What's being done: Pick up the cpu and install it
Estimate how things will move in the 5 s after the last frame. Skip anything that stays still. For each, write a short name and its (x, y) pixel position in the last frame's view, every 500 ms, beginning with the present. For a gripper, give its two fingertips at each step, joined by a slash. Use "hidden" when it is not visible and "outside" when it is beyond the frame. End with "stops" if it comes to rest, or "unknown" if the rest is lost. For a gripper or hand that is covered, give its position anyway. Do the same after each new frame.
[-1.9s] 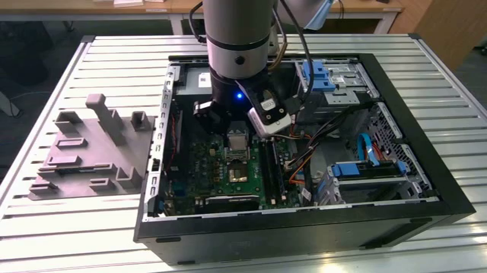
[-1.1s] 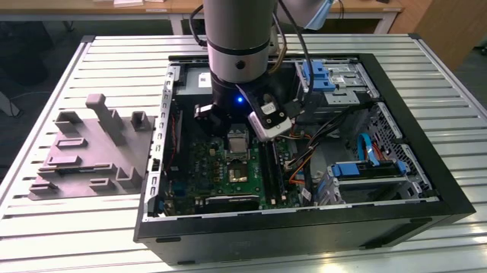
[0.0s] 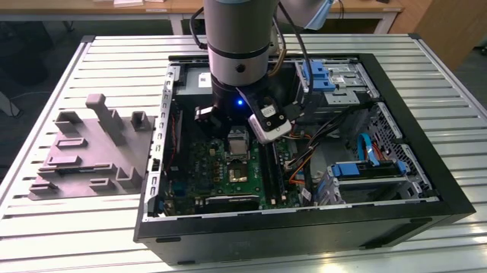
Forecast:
square silver CPU: (237, 146) (238, 147) (238, 148) (238, 149) (238, 151) (239, 153) (239, 153) (239, 154) (239, 155) (239, 156) (239, 159)
gripper: (250, 149)/(230, 150) (250, 149)/(230, 150) (250, 150)/(231, 151) (250, 151)/(231, 152) (251, 153)/(231, 154) (251, 155)/(232, 156) (251, 155)/(232, 157) (251, 156)/(232, 157) (251, 156)/(232, 158) (251, 158)/(232, 159) (251, 161)/(232, 162)

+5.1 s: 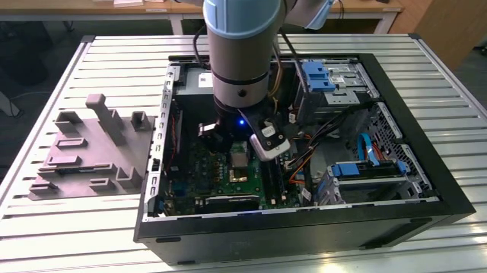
square silver CPU: (239, 159) (239, 161) (239, 163) (239, 164) (239, 166) (239, 167) (239, 168) stops
gripper: (251, 161)/(232, 162) (251, 163)/(232, 165) (251, 163)/(232, 165) (251, 165)/(232, 166) (251, 167)/(232, 168) (251, 169)/(233, 170) (250, 170)/(232, 171) stops

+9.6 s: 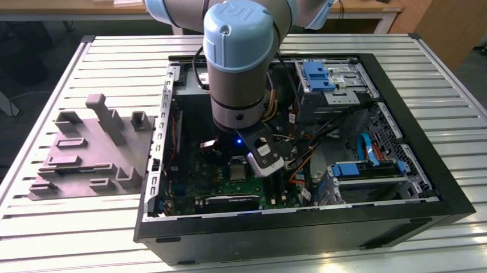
gripper: (249, 173)/(230, 174) (249, 173)/(230, 174) (249, 173)/(230, 174) (251, 172)/(229, 174) (251, 172)/(229, 174) (251, 172)/(229, 174) (247, 171)/(232, 172) (243, 170)/(236, 171) stops

